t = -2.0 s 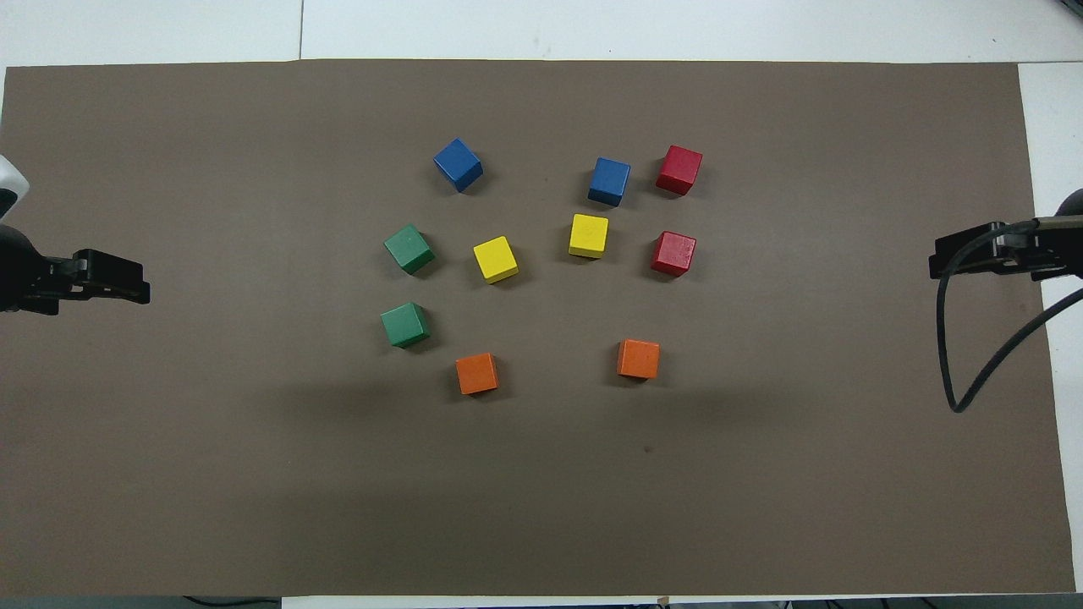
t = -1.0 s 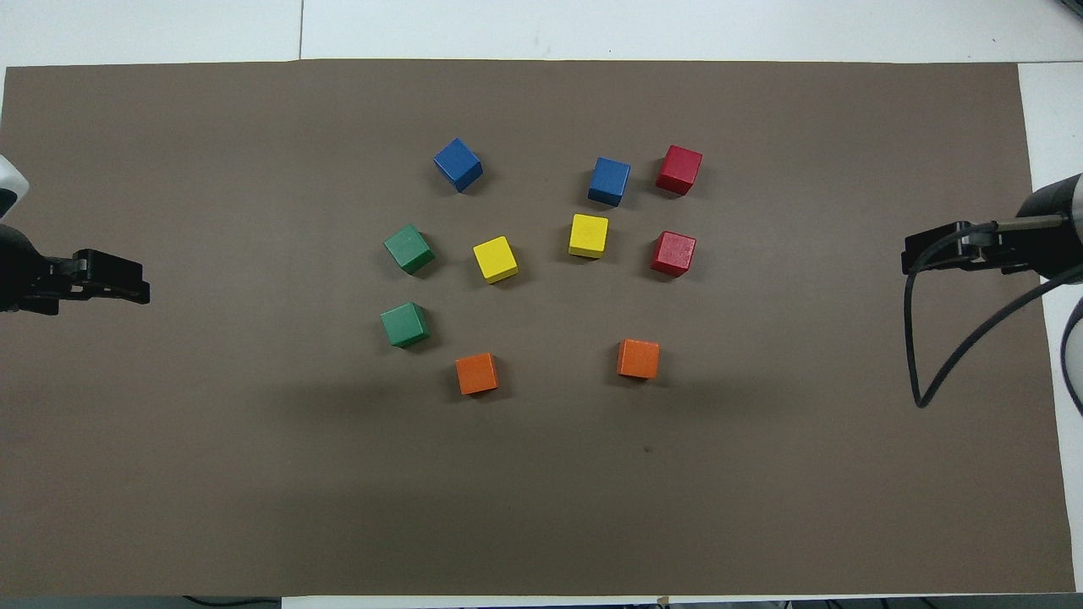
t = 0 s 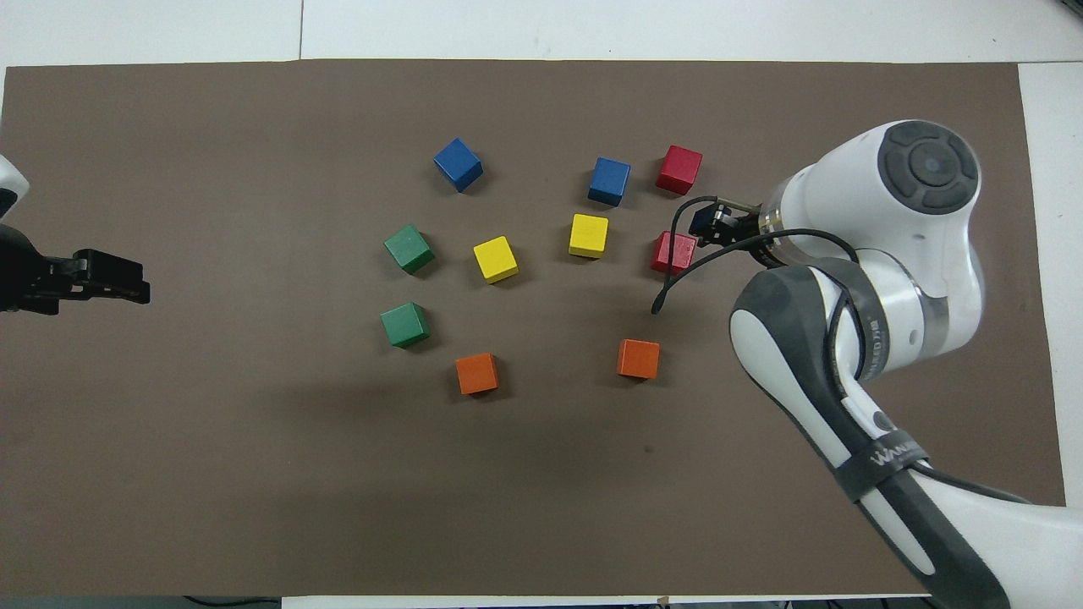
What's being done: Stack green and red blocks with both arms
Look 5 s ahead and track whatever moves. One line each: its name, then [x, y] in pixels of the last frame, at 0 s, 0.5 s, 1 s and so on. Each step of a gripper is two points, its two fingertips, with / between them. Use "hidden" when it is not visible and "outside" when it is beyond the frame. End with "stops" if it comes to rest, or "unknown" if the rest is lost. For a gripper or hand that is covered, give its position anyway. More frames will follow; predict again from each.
red block: [674, 254] [674, 254] [674, 254] [674, 254] [674, 254] [674, 254] [726, 246] [821, 242] [865, 264] [878, 277] [877, 279]
green block: [404, 325] [404, 325] [404, 325] [404, 325] [404, 325] [404, 325] [404, 325] [404, 325] [404, 326] [366, 320] [263, 306]
robot's left gripper: [138, 292]/[52, 303] [140, 294]/[53, 305] [138, 294]/[51, 305] [197, 289]/[115, 299] [380, 285]/[311, 302] [411, 290]/[348, 304] [423, 303]/[365, 319] [431, 306]/[375, 326] [428, 309]/[379, 329] [380, 310]/[347, 320] [281, 299]/[247, 304]
robot's right gripper: [767, 264]/[704, 240] [731, 265]/[670, 243] [717, 250]/[660, 230] [710, 249]/[654, 230] [705, 256]/[649, 239] [689, 259]/[657, 249] [717, 249]/[683, 242] [878, 241]/[838, 239] [900, 267]/[864, 269] [892, 275]/[857, 278] [896, 277]/[861, 279]

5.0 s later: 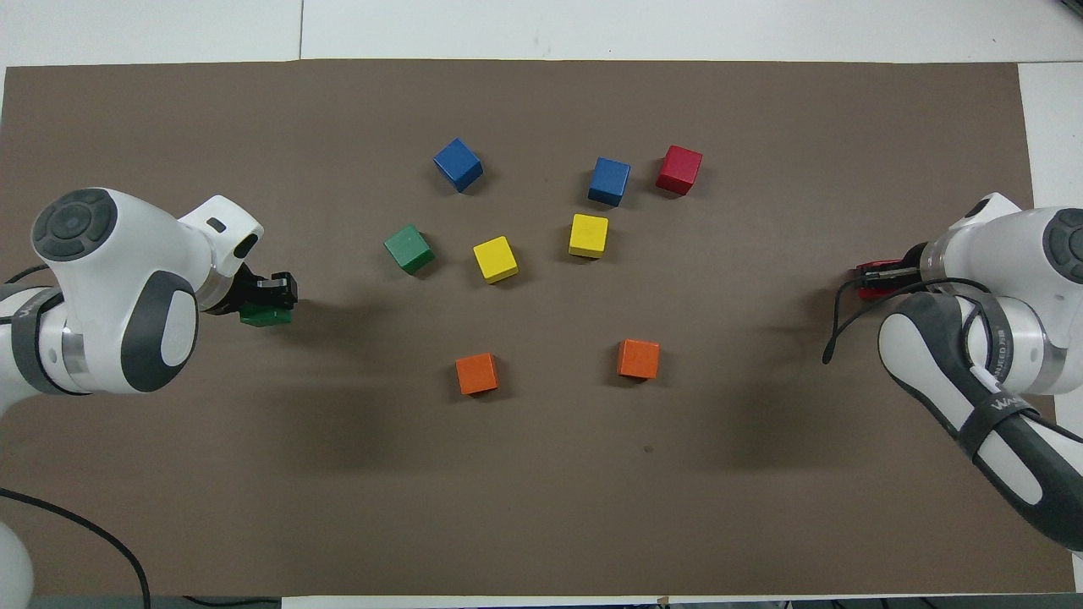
red block: [679, 169] [679, 169] [679, 169] [679, 169] [679, 169] hidden hidden hidden hidden [909, 271] [901, 272]
green block: [264, 306] [235, 308] [231, 311] [231, 312] [233, 314] [233, 315] hidden [233, 315] stops
robot's left gripper: [283, 299]/[248, 304] [253, 301]/[218, 305] [247, 304]/[213, 306] [250, 306]/[216, 308] [260, 304]/[202, 306] [328, 260]/[267, 276] [376, 244]/[320, 269] [419, 232]/[367, 264] [416, 229]/[366, 261] [419, 223]/[372, 259] [420, 233]/[391, 256]
robot's right gripper: [896, 277]/[861, 279] [916, 269]/[855, 273] [866, 223]/[798, 217] [727, 192]/[668, 172] [708, 172]/[652, 152] [707, 170]/[654, 148] [701, 172]/[657, 154] [696, 169]/[665, 157] [836, 166]/[795, 165] [922, 239]/[883, 245] [913, 259]/[876, 265]

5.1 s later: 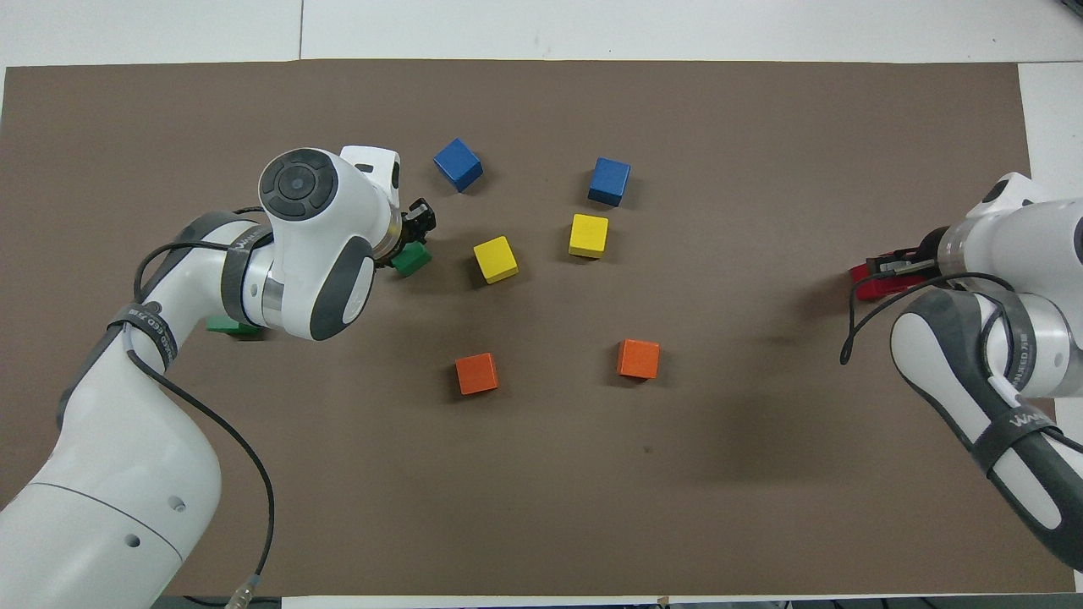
green block: [406, 254] [295, 263] [251, 272] [214, 281] [202, 300] [200, 313] [204, 315] stops
robot's left gripper: [418, 235]/[391, 256] [311, 250]/[275, 261] [269, 263]/[231, 265] [230, 271]/[193, 267] [222, 297]/[188, 291] [217, 312]/[183, 308] [224, 310]/[190, 308] [227, 307]/[192, 305] [243, 302]/[182, 302] [185, 293]/[114, 293] [155, 299]/[76, 297]
robot's right gripper: [912, 258]/[875, 264] [913, 259]/[876, 264] [929, 258]/[865, 267] [960, 242]/[887, 252] [991, 234]/[905, 248] [1030, 264]/[939, 276] [1032, 281]/[941, 293] stops

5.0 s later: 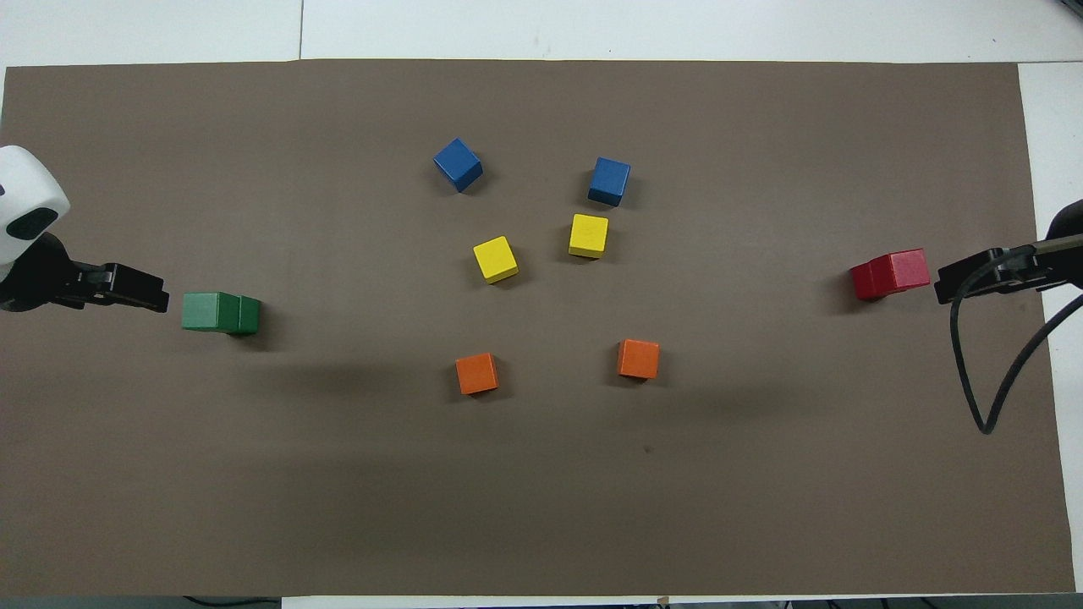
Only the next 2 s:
robot's left gripper: [158, 301]/[79, 299] [172, 296]/[92, 295] [147, 287]/[62, 287] [133, 280]/[43, 277] unknown

